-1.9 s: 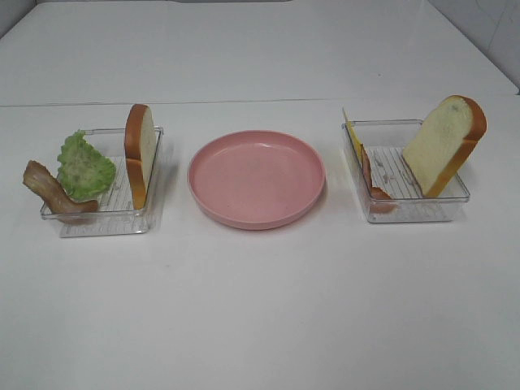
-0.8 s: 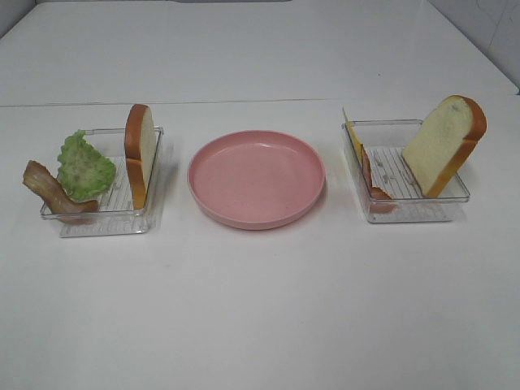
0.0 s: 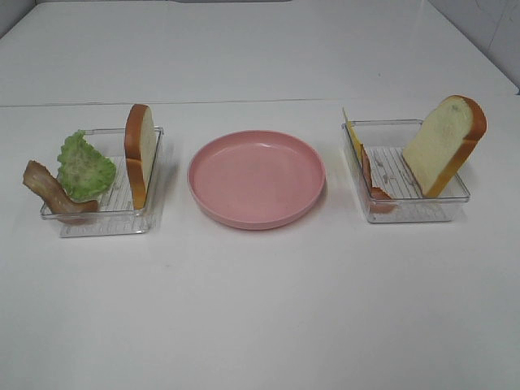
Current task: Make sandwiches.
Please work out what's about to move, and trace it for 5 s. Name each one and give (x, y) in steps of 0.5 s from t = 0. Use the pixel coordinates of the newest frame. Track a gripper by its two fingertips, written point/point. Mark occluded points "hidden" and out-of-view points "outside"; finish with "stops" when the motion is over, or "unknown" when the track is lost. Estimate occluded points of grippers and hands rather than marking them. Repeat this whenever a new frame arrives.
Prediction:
white bread slice: (141, 155) (141, 155) (141, 155) (141, 155) (141, 155) (141, 155) (139, 156) (149, 130) (191, 96) (252, 130) (270, 158)
left gripper: outside outside outside (5, 78)/(79, 71) (66, 117)/(135, 117) (112, 139)/(162, 141) (125, 136)/(155, 139) (133, 101)/(159, 106) (167, 62)/(196, 67) (224, 103)/(251, 105) (238, 135)/(269, 131)

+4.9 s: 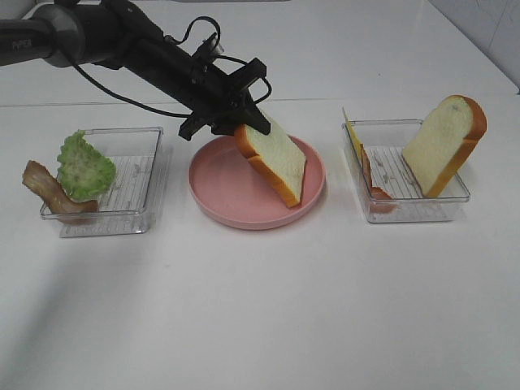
white bread slice: (271, 158) (267, 160) (263, 167) (258, 176) stops
green lettuce leaf: (84, 167) (84, 167) (84, 167) (84, 167) (84, 167) (84, 167) (84, 167) (84, 167) (85, 168) (86, 170) (92, 154)
left gripper: (240, 134)/(268, 132) (231, 137)/(273, 129) (222, 148)/(270, 144) (196, 135)/(246, 137) (141, 106)/(194, 106) (73, 90)/(129, 93) (54, 111)/(109, 117) (56, 135)/(107, 141) (66, 146)/(99, 150) (79, 147)/(88, 149) (82, 128)/(87, 130)

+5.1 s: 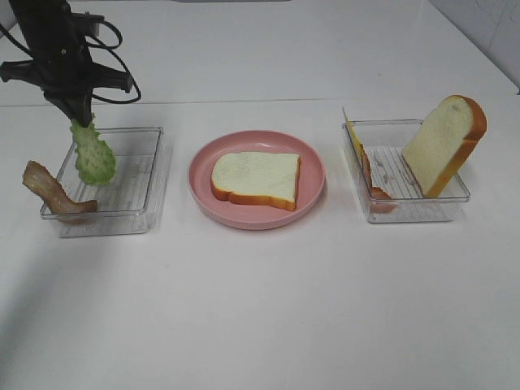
green lettuce leaf: (93, 151) (164, 108) (256, 111) (284, 142) (266, 161) (258, 171) stops
left gripper: (82, 125)/(87, 127) (150, 84)/(156, 81) (242, 87)/(247, 83) (272, 119)/(277, 115) (242, 139)/(261, 136) (196, 144)/(236, 144) (124, 131)/(177, 133) (52, 118)/(119, 122) (11, 122)/(82, 128) (17, 151)/(77, 156) (24, 181)/(72, 185)

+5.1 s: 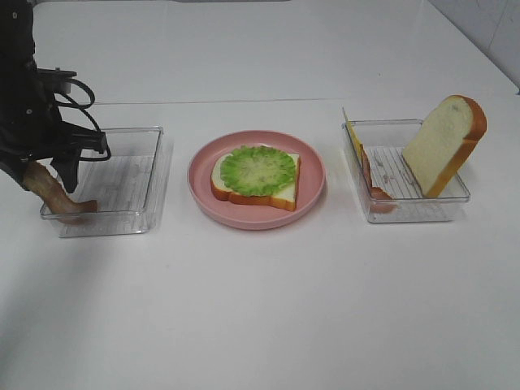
brown bacon strip: (55, 193) (77, 180) (104, 160) (140, 140) (216, 121) (276, 121) (294, 137) (272, 147) (250, 157) (238, 163) (238, 164)
left gripper: (25, 189)/(71, 193) (55, 172)/(82, 173) (88, 150)/(103, 148) (129, 128)/(135, 124) (204, 110)/(211, 106) (265, 110)/(271, 105) (279, 127)/(291, 120) (248, 139)/(277, 129) (217, 151)/(263, 137) (201, 158)/(256, 141) outside

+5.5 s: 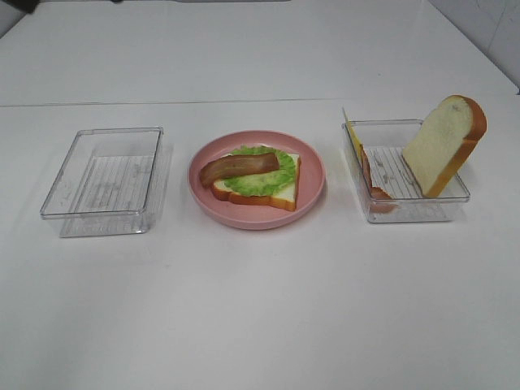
right gripper: outside outside outside outside outside outside outside (397, 101)/(455, 119) (354, 130)/(409, 139) (351, 159)/(393, 164) (361, 166)/(375, 169)

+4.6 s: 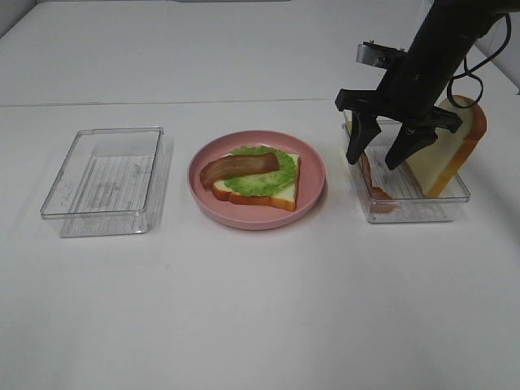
reddish bacon strip: (373, 183) (376, 184) (340, 164) (273, 134) (206, 104) (210, 134) (220, 141) (238, 155) (251, 164) stops
right gripper: (351, 163)/(390, 168) (364, 167)/(371, 169) (333, 145)/(338, 148) (272, 111)/(276, 114) (210, 76)/(214, 80) (213, 108)/(218, 113) (230, 125)/(234, 129) (247, 141)/(267, 150) (260, 146)/(303, 158) (314, 125)/(368, 125) (341, 93)/(395, 94)

